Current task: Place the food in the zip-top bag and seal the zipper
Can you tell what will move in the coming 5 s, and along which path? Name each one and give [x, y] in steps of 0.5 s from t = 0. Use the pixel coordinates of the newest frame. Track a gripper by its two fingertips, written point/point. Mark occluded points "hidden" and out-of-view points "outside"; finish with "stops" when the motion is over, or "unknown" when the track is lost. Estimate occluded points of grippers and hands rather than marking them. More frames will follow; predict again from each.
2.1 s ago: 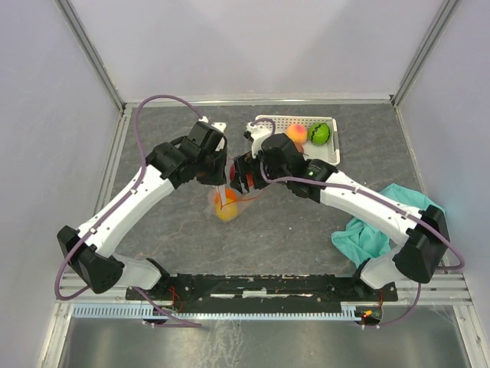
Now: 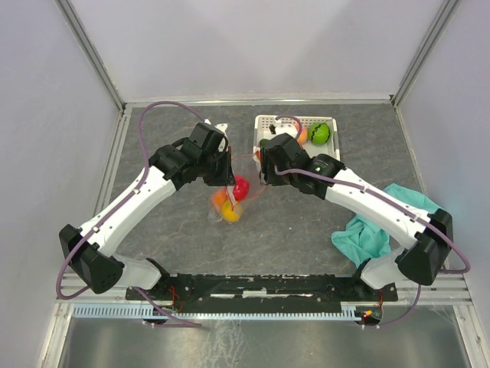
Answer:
clear zip-top bag: [235, 189] [242, 185] [248, 181] [249, 179] [250, 178] [244, 180] [235, 178] [230, 180] [227, 180] stops
red apple: [239, 186] [247, 184] [256, 181] [253, 178] [251, 175] [243, 175] [232, 176] [227, 176] [222, 177] stops
yellow round fruit: [231, 211] [241, 208] [251, 205] [253, 204] [254, 202] [243, 203] [230, 204] [224, 204] [219, 205] stops
small orange: [221, 199] [235, 197] [247, 195] [248, 195] [249, 194] [239, 194] [226, 194] [219, 193] [214, 194] stops
robot's left gripper: [236, 183]/[236, 183] [235, 182]/[235, 182] [231, 185]/[231, 185] [236, 188]/[236, 188] [230, 183]/[230, 183] [221, 178]/[221, 178] [218, 175]/[218, 175] [215, 173]/[215, 173] stops
robot's right gripper: [260, 176]/[274, 174] [264, 178]/[264, 178] [269, 169]/[269, 169] [267, 172]/[267, 172] [271, 160]/[271, 160] [270, 165]/[271, 165] [273, 152]/[288, 146] [299, 134]/[322, 129] [306, 133]/[331, 128] [307, 134]/[329, 127] [307, 139]/[326, 128]

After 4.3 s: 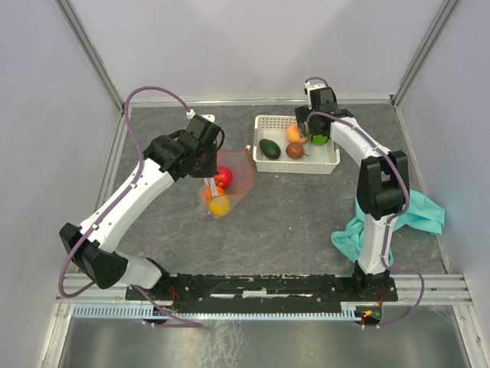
clear zip-top bag: [227, 180] [227, 180] [227, 181] [227, 181] [229, 182] [231, 183] [231, 186] [232, 187] stops
small green watermelon: [319, 133] [319, 134] [319, 135] [311, 137] [293, 138] [273, 140] [245, 166] [240, 175] [239, 183] [240, 187] [240, 187]
yellow round fruit: [219, 205] [219, 206] [219, 206] [220, 207] [223, 208] [226, 209] stops
robot's left gripper: [212, 172]/[212, 172] [212, 172]/[212, 172] [213, 173]/[213, 173] [214, 173]/[214, 173] [218, 173]/[218, 173] [220, 176]/[220, 176] [223, 177]/[223, 177] stops
robot's right gripper: [306, 132]/[329, 126] [307, 137]/[327, 127] [307, 140]/[325, 129] [306, 141]/[325, 133] [300, 129]/[322, 123] [264, 145]/[283, 135] [229, 176]/[245, 163] [228, 179]/[246, 168] [229, 176]/[248, 164] [234, 171]/[255, 159] [236, 171]/[257, 159]

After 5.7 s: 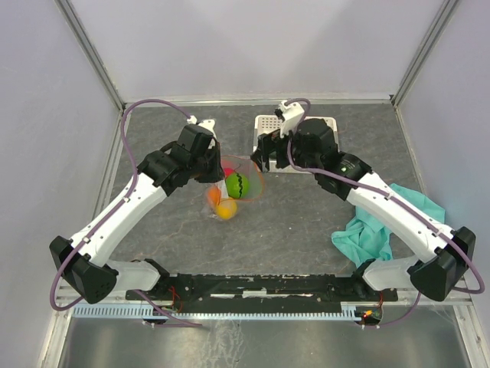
peach: hidden hidden hidden hidden hidden [294, 133] [296, 136] [298, 139] [299, 139] [275, 147] [237, 165]
reddish-brown round fruit: hidden hidden hidden [295, 150] [295, 150] [295, 150] [295, 153] [296, 156] [296, 161] hidden hidden
yellow round fruit: [226, 209] [225, 208] [225, 208] [224, 208] [225, 208] [225, 208] [223, 206] [221, 203] [215, 205] stops
robot's left gripper: [224, 175]/[224, 175] [219, 176]/[219, 176] [218, 176]/[218, 176] [217, 176]/[217, 176] [215, 175]/[215, 175] [215, 175]/[215, 175] [215, 175]/[215, 175] [215, 171]/[215, 171] [213, 174]/[213, 174] [210, 177]/[210, 177] [211, 178]/[211, 178]
robot's right gripper: [252, 155]/[275, 143] [274, 144]/[298, 137] [279, 145]/[303, 139] [283, 145]/[308, 141] [287, 148]/[311, 144] [286, 136]/[309, 134] [284, 129]/[306, 130] [286, 137]/[306, 137] [289, 132]/[311, 132] [259, 149]/[280, 141] [225, 174]/[242, 161]

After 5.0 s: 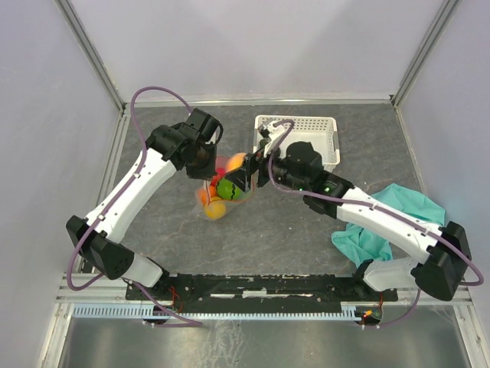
clear zip-top bag: [224, 187] [224, 188] [224, 190] [224, 190] [224, 190] [230, 190] [241, 191] [244, 191] [239, 191] [234, 191] [229, 192]
red apple: [220, 176] [220, 176] [220, 176] [221, 176] [221, 176] [233, 180] [257, 186] [261, 187] [248, 183] [241, 183] [236, 183]
small green watermelon: [228, 189] [228, 188] [227, 187] [227, 187] [227, 188] [236, 187] [252, 186] [257, 187] [252, 190] [246, 192] [239, 194]
peach: [237, 164] [236, 178] [234, 192] [234, 196] [234, 197] [235, 196] [236, 195] [234, 193] [228, 192] [222, 191] [217, 191]
yellow round fruit: [215, 209] [216, 209] [216, 210] [216, 210] [216, 211] [227, 212] [245, 214] [250, 215] [245, 215] [235, 215] [226, 215]
small orange: [206, 195] [205, 196] [205, 197] [205, 197] [205, 197] [219, 199] [245, 204] [252, 206] [239, 208] hidden hidden
robot's left gripper: [211, 178]/[211, 178] [212, 179]/[212, 179] [213, 180]/[213, 180] [212, 182]/[212, 182] [213, 183]/[213, 183] [215, 184]/[215, 184] [220, 191]/[220, 191] [220, 187]/[220, 187] [214, 188]/[214, 188] [213, 185]/[213, 185] [208, 183]/[208, 183]
robot's right gripper: [227, 174]/[244, 160] [218, 184]/[235, 172] [219, 187]/[238, 175] [243, 179]/[265, 171] [251, 189]/[259, 187] [255, 179]/[255, 179] [252, 168]/[252, 168] [265, 179]/[265, 179] [263, 178]/[263, 178] [265, 163]/[282, 156] [273, 145]/[293, 138]

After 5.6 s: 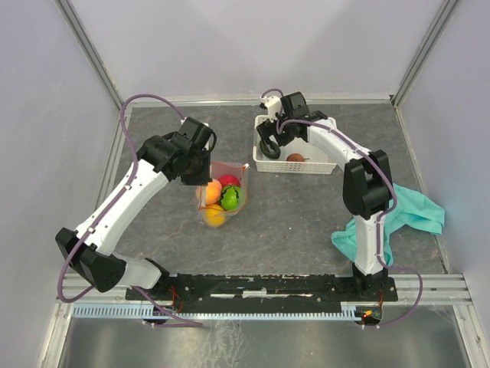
clear zip-top bag: [223, 192] [223, 193] [223, 193] [224, 193] [225, 194] [227, 194] [229, 194] [230, 193] [234, 191] [242, 187] [239, 193]
red apple: [229, 184] [229, 184] [228, 184] [228, 184] [228, 183] [228, 182] [228, 182] [229, 181] [237, 179] [253, 175] [240, 183]
small green watermelon: [231, 197] [231, 197] [231, 198] [233, 197] [235, 197] [236, 196] [238, 195] [239, 195] [246, 193] [260, 190] [252, 194]
peach: [210, 191] [210, 191] [210, 192] [211, 192] [212, 192] [214, 192] [215, 192] [217, 192] [223, 191] [234, 187] [226, 191]
dark green avocado: [269, 149] [271, 149] [278, 145] [267, 153] [252, 166] [237, 180] [240, 187] [246, 196] [247, 195] [248, 195] [244, 202]
yellow round fruit: [214, 215] [214, 216] [215, 216] [217, 216] [219, 216] [220, 216] [222, 215] [223, 215] [231, 214] [246, 211] [238, 218]
robot's left gripper: [206, 183]/[206, 183] [207, 184]/[207, 184] [209, 185]/[209, 185] [215, 182]/[215, 182] [218, 182]/[218, 182] [218, 184]/[218, 184] [222, 184]/[222, 184] [222, 184]/[222, 184] [221, 185]/[221, 185] [222, 181]/[222, 181] [222, 186]/[222, 186]
robot's right gripper: [265, 149]/[281, 137] [264, 155]/[275, 148] [270, 153]/[282, 146] [259, 148]/[275, 144] [233, 184]/[250, 185] [224, 177]/[241, 181] [224, 171]/[246, 175] [248, 177]/[266, 175] [262, 196]/[263, 196] [254, 174]/[254, 174] [263, 182]/[269, 181]

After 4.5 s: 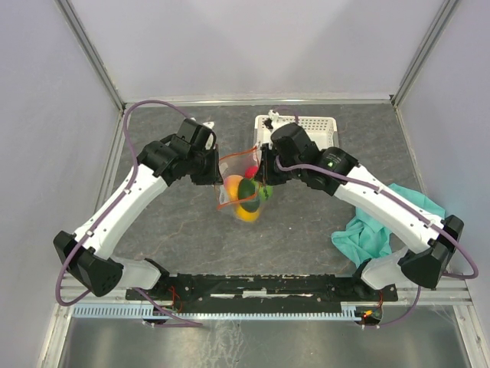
clear zip-top bag: [243, 186] [239, 193] [238, 192] [237, 193] [236, 194] [235, 194] stops
red apple: [254, 175] [240, 183] [240, 183] [240, 183] [240, 183] [239, 183] [238, 183] stops
small green watermelon: [261, 189] [252, 194] [251, 194] [250, 195] [249, 196] [247, 197] [246, 198] stops
peach: [235, 187] [226, 191] [226, 191] [225, 191] [224, 190] [223, 190] stops
dark green avocado: [248, 195] [244, 202] [243, 202] [241, 203] [239, 204] stops
reddish-brown round fruit: hidden hidden [296, 161] [296, 161] [296, 162] [298, 162] [302, 162] [303, 163] [302, 165] [306, 165] [309, 165]
yellow round fruit: [247, 211] [238, 218] [237, 218] [235, 218] [232, 218] [229, 217] [226, 216] [224, 215] stops
robot's right gripper: [256, 177]/[256, 177] [260, 179]/[271, 176] [276, 145]/[297, 140] [289, 145]/[312, 142] [286, 159]/[306, 152] [285, 169]/[303, 162] [290, 163]/[306, 160] [294, 155]/[313, 155] [290, 164]/[309, 162] [296, 170]/[313, 166] [298, 169]/[314, 166]

